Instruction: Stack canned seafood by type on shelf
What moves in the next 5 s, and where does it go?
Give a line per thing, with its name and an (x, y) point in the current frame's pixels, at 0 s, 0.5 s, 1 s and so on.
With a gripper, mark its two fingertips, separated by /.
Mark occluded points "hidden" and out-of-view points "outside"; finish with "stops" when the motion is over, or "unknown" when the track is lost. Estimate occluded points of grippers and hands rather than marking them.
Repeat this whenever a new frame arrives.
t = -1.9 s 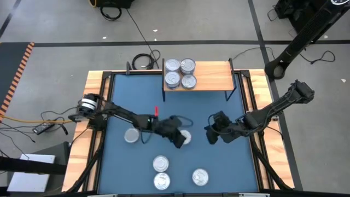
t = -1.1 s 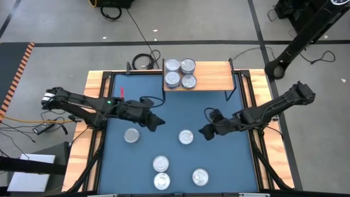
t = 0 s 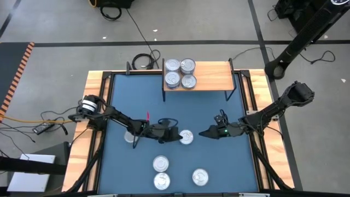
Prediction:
can with teal label: (186, 137) (186, 137) (186, 137) (185, 137) (185, 137) (185, 138) (185, 138) (185, 138) (185, 139) (184, 138) (180, 125)
robot's left gripper: (181, 138)/(183, 138) (180, 137)/(180, 137) (181, 138)/(181, 138) (179, 138)/(179, 138) (177, 138)/(177, 138) (177, 139)/(177, 139) (178, 139)/(178, 139) (178, 139)/(178, 139) (179, 139)/(179, 139) (181, 136)/(183, 136) (182, 123)/(183, 124)
robot's right gripper: (199, 134)/(201, 134) (199, 134)/(201, 134) (199, 135)/(201, 135) (199, 135)/(202, 135) (200, 133)/(203, 133) (192, 135)/(196, 134) (188, 138)/(192, 137) (186, 136)/(189, 135) (187, 137)/(189, 137) (187, 138)/(189, 137) (183, 123)/(185, 123)

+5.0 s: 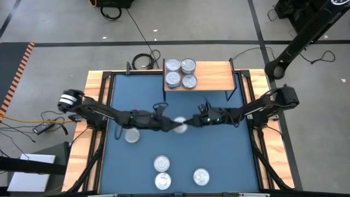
can with teal label: (180, 125) (189, 91) (189, 85) (190, 79) stops
robot's left gripper: (182, 123)/(183, 124) (178, 114)/(178, 114) stops
robot's right gripper: (183, 123)/(185, 123) (193, 89)/(194, 90) (195, 79)/(197, 80) (194, 77)/(196, 78) (194, 77)/(196, 79) (195, 78)/(196, 79) (194, 76)/(197, 78) (196, 75)/(200, 75) (199, 83)/(202, 82) (198, 87)/(198, 87) (195, 85)/(195, 85)

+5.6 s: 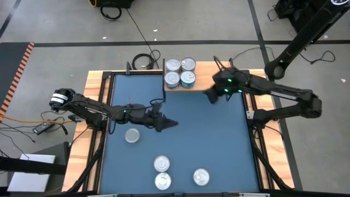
robot's left gripper: (177, 123)/(178, 124) (159, 165)/(159, 166) (151, 166)/(151, 166) (159, 172)/(159, 172) (158, 158)/(158, 158) (162, 154)/(162, 154) (167, 147)/(167, 147) (171, 136)/(171, 136) (164, 162)/(164, 162) (161, 165)/(161, 165) (161, 165)/(161, 165)
robot's right gripper: (203, 92)/(203, 92) (211, 127)/(211, 126) (205, 135)/(205, 135) (204, 138)/(204, 137) (204, 139)/(204, 138) (203, 135)/(203, 135) (199, 128)/(199, 127) stops

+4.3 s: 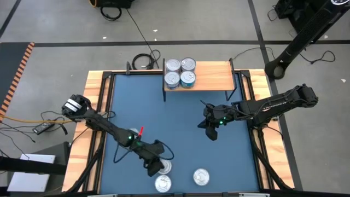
silver can: (164, 166) (164, 166) (169, 160) (177, 137) (179, 131) (179, 131) (180, 131) stops
robot's left gripper: (164, 168)/(164, 168) (161, 162)/(161, 162) (165, 161)/(165, 161) (178, 133)/(178, 133) (176, 129)/(176, 129) (174, 129)/(174, 129) (174, 131)/(174, 131) (174, 133)/(174, 133) stops
robot's right gripper: (198, 127)/(198, 127) (198, 127)/(198, 127) (199, 127)/(199, 127) (198, 122)/(198, 122) (198, 118)/(199, 118) (198, 118)/(198, 118) (198, 118)/(198, 118) (199, 122)/(200, 121) (202, 126)/(204, 124) (199, 130)/(201, 128) (199, 130)/(201, 128)

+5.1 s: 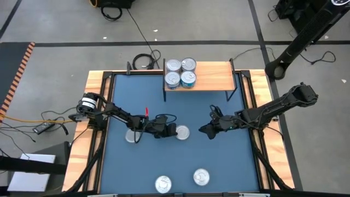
silver can: (182, 132) (173, 130) (177, 133) (181, 137) stops
robot's left gripper: (174, 136)/(174, 136) (170, 130)/(170, 130) (170, 131)/(170, 131) (175, 135)/(175, 135) (175, 138)/(175, 138) stops
robot's right gripper: (199, 130)/(201, 128) (199, 130)/(201, 128) (197, 133)/(198, 129) (197, 131)/(198, 127) (198, 133)/(199, 129) (198, 134)/(199, 130) (197, 139)/(199, 137) (189, 137)/(193, 135) (188, 135)/(192, 133) (185, 139)/(188, 137) (185, 138)/(187, 137)

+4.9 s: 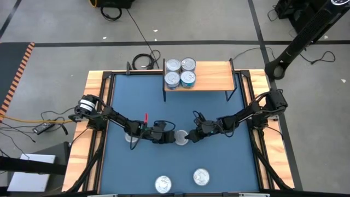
silver can: (181, 137) (182, 135) (185, 119) (206, 89) (206, 81) (207, 78) (203, 79) (200, 80) (201, 80) (200, 83) (200, 83)
robot's left gripper: (174, 139)/(174, 139) (178, 139)/(178, 140) (175, 129)/(175, 129) (173, 125)/(173, 125) (173, 125)/(173, 125) (173, 125)/(173, 125) (173, 125)/(173, 125) (173, 125)/(173, 125) (173, 125)/(173, 126) (173, 125)/(173, 126) (172, 135)/(172, 136)
robot's right gripper: (185, 138)/(187, 137) (184, 138)/(186, 138) (189, 121)/(190, 122) (207, 92)/(207, 94) (208, 83)/(208, 85) (208, 82)/(208, 85) (205, 83)/(206, 85) (200, 82)/(202, 86) (198, 82)/(199, 86) (197, 88)/(199, 92) (194, 103)/(197, 102)

